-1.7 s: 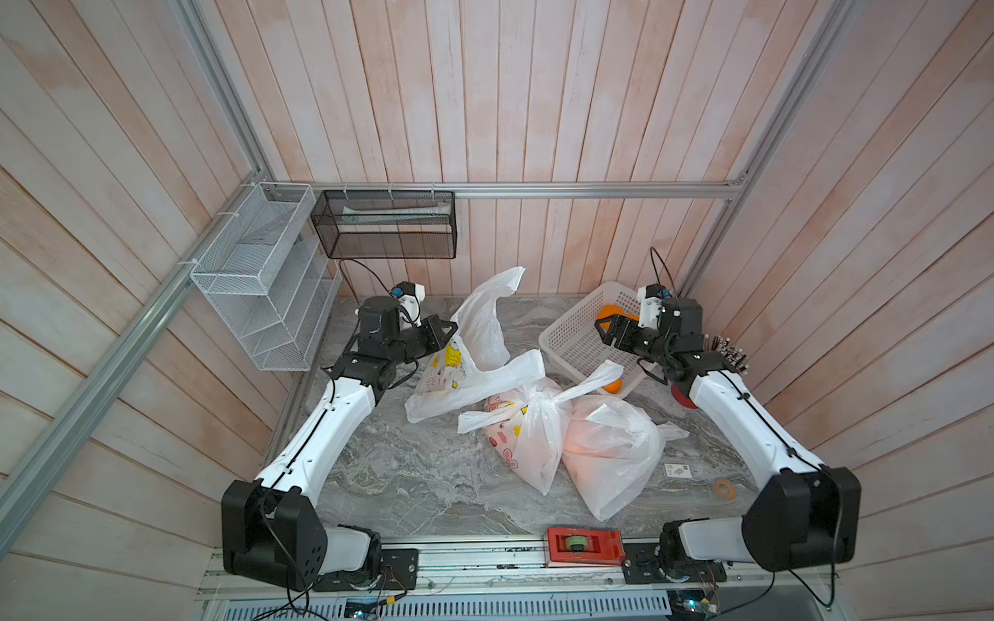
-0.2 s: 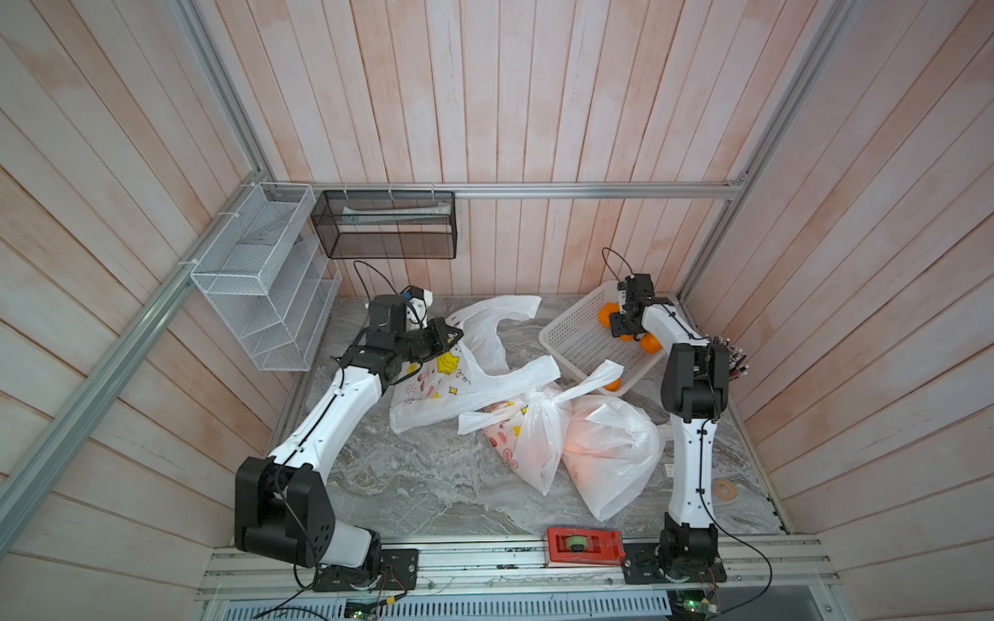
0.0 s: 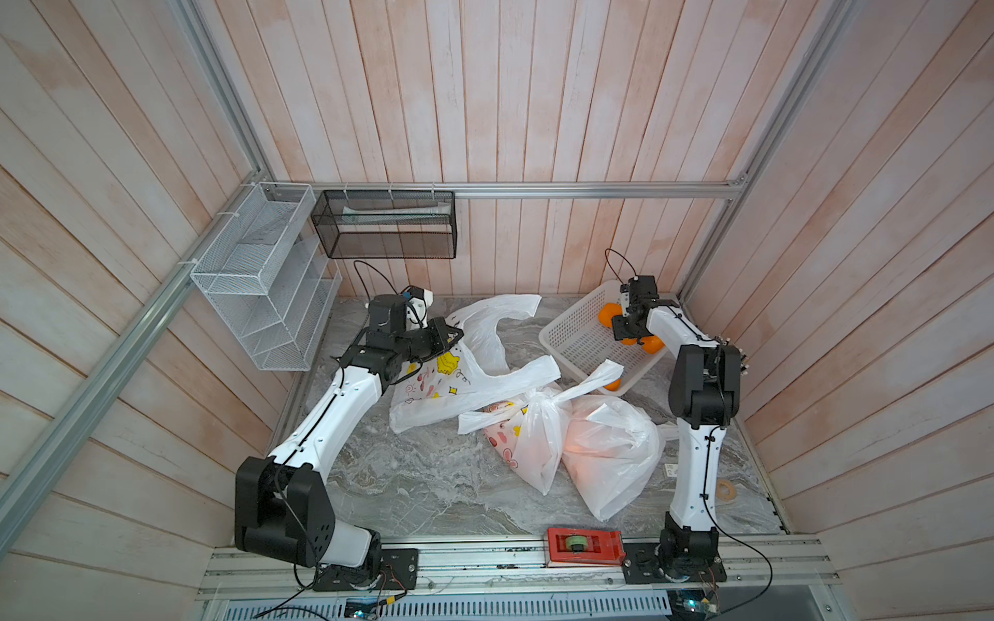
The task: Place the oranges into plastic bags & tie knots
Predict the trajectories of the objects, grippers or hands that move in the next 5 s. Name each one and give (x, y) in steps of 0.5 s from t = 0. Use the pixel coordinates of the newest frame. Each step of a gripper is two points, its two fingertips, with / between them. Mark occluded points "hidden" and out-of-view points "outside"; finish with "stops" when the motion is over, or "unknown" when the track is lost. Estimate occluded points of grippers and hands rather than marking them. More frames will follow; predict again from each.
orange: (629, 332) (602, 335) (547, 342) hidden hidden hidden hidden hidden hidden hidden hidden
robot's right gripper: (617, 332)/(637, 329) (621, 311)/(642, 315) (536, 332)/(548, 333) (488, 340)/(504, 343) (501, 339)/(521, 341) (541, 343)/(564, 347) (613, 305)/(641, 317) (611, 304)/(633, 319) (609, 300)/(624, 319) (602, 298)/(616, 316) (595, 301)/(610, 319)

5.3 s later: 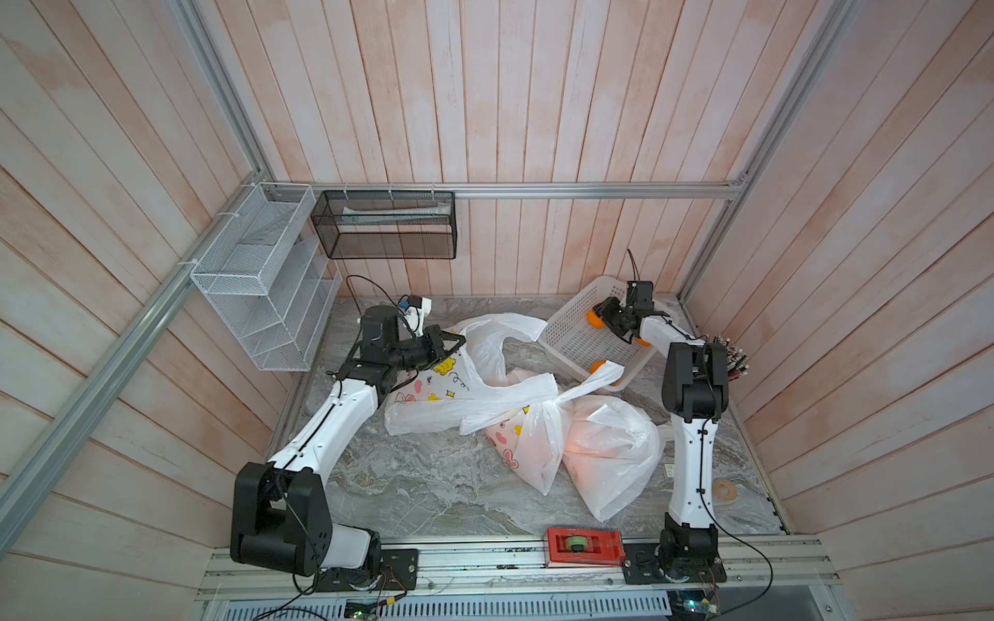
orange: (598, 317) (613, 312) (560, 311) (499, 345) (489, 352) hidden hidden hidden hidden hidden hidden
robot's left gripper: (465, 339)/(465, 339) (464, 339)/(464, 339) (465, 339)/(465, 339) (466, 339)/(466, 339) (463, 336)/(463, 336) (463, 337)/(463, 337) (461, 337)/(461, 337) (463, 337)/(463, 337) (461, 327)/(461, 327) (456, 321)/(456, 321) (445, 320)/(445, 320)
robot's right gripper: (595, 308)/(605, 319) (611, 303)/(623, 315) (550, 304)/(562, 307) (488, 342)/(503, 341) (474, 349)/(495, 349) (479, 343)/(492, 343) (498, 328)/(513, 327) (514, 328)/(531, 326) (491, 358)/(509, 354) (508, 356)/(523, 345) (575, 313)/(596, 315)

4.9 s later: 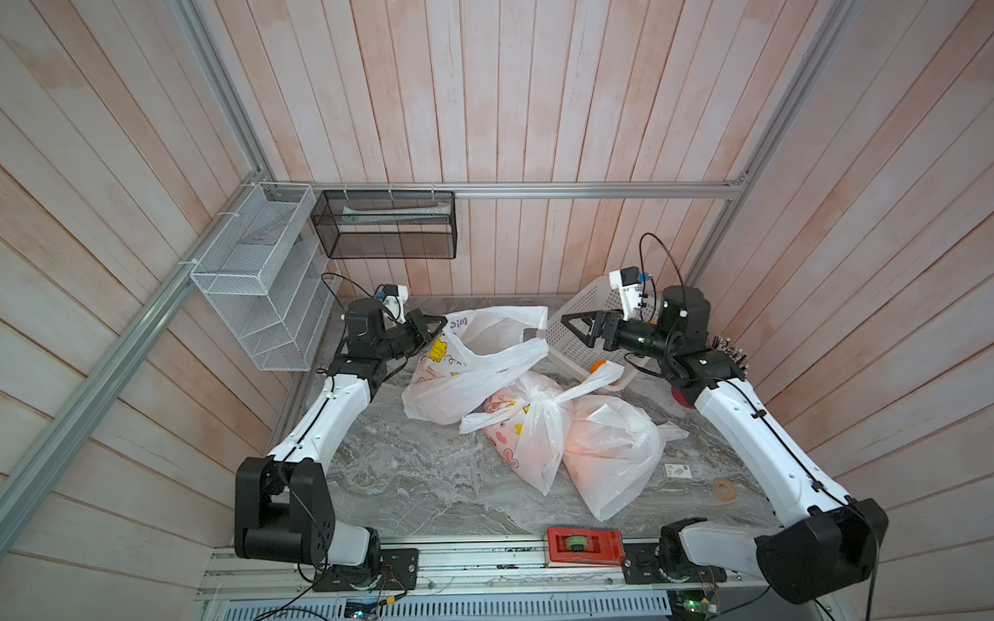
orange: hidden (648, 334) (648, 334) (641, 332) (634, 338) (637, 320) (539, 302) (485, 316) hidden hidden hidden
robot's right gripper: (563, 318)/(582, 317) (600, 315)/(631, 323) (620, 322)/(655, 325) (621, 329)/(655, 330) (619, 337)/(645, 338) (621, 315)/(645, 318) (538, 274)/(560, 269) (461, 323)/(478, 312) (458, 344)/(484, 330) (453, 346)/(477, 331) (449, 346)/(466, 330)

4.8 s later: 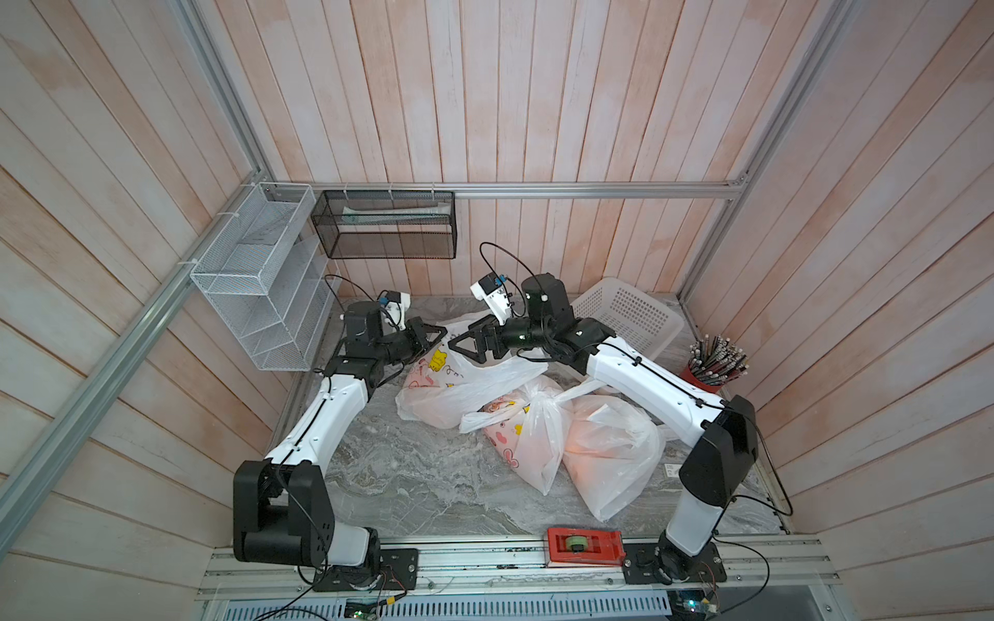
orange: hidden hidden hidden hidden hidden (607, 374) (611, 374) (618, 370) (625, 343) (606, 315) (525, 334)
robot's right gripper: (449, 345)/(468, 330) (449, 359)/(465, 344) (441, 373)/(457, 358) (530, 293)/(549, 284) (604, 327)/(633, 330) (602, 363)/(630, 350) (598, 382)/(620, 362) (604, 382)/(619, 369) (615, 361)/(632, 350) (605, 298)/(627, 289) (507, 344)/(519, 323)

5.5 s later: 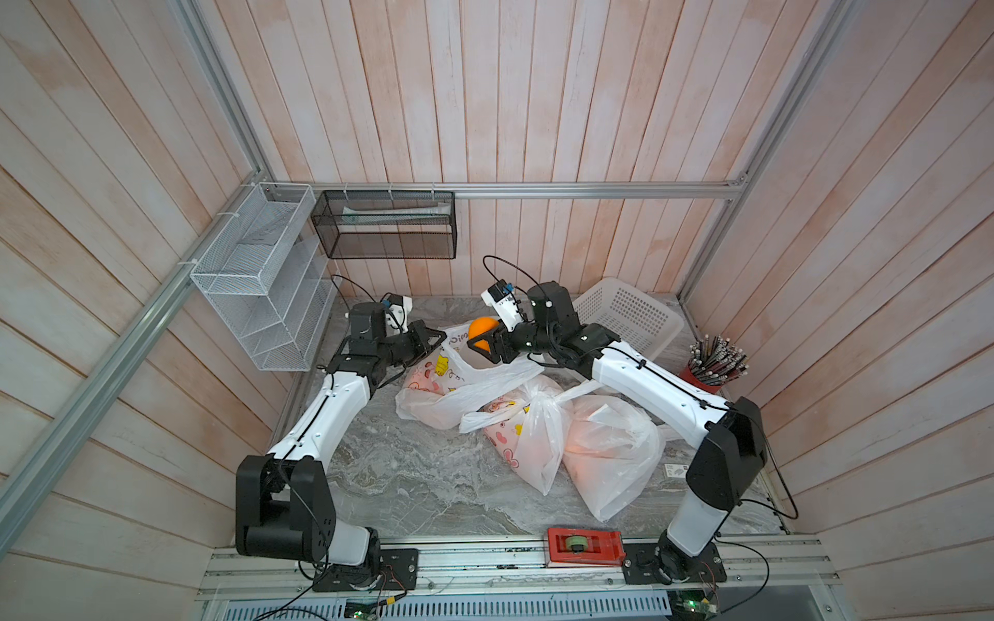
white printed plastic bag: (466, 373) (465, 373) (465, 372) (466, 371) (466, 371) (468, 371) (469, 371) (471, 371) (472, 373) (469, 369) (466, 340)
robot's left gripper: (446, 335)/(446, 335) (446, 335)/(446, 335) (450, 335)/(450, 335) (451, 335)/(451, 335) (451, 335)/(451, 335) (446, 329)/(455, 325) (505, 341)/(528, 360) (532, 376)/(558, 399) (527, 378)/(550, 397) (527, 366)/(527, 366) (401, 281)/(401, 281)
robot's right gripper: (469, 343)/(484, 331) (459, 348)/(483, 333) (457, 342)/(472, 323) (549, 314)/(569, 312) (533, 326)/(546, 329) (535, 317)/(535, 317) (548, 315)/(548, 316) (548, 317)/(548, 317) (548, 318)/(548, 318) (549, 318)/(549, 318) (552, 266)/(552, 266)

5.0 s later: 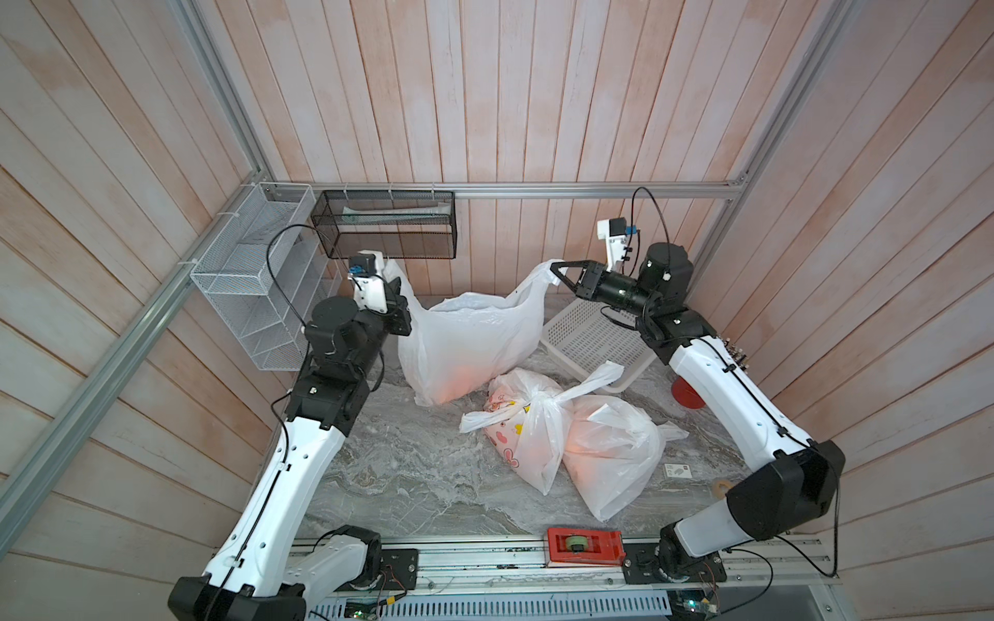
white printed plastic bag: (466, 340) (484, 341) (488, 342) (489, 342) (489, 342) (489, 342) (489, 339) (489, 338) stops
robot's left gripper: (401, 281)/(401, 281) (442, 298)/(442, 298) (448, 300)/(448, 300) (457, 312)/(457, 312) (459, 315)/(459, 315) (432, 300)/(441, 316) (427, 334)/(445, 354) (438, 324)/(461, 344) (463, 326)/(469, 330) (455, 324)/(455, 324) (441, 327)/(441, 327)
robot's right gripper: (552, 266)/(552, 266) (556, 262)/(559, 264) (573, 289)/(587, 275) (488, 337)/(493, 311) (454, 343)/(453, 320) (442, 330)/(442, 329) (444, 321)/(444, 320) (444, 320)/(444, 320) (444, 312)/(444, 311) (451, 310)/(456, 290) (559, 314)/(574, 280)

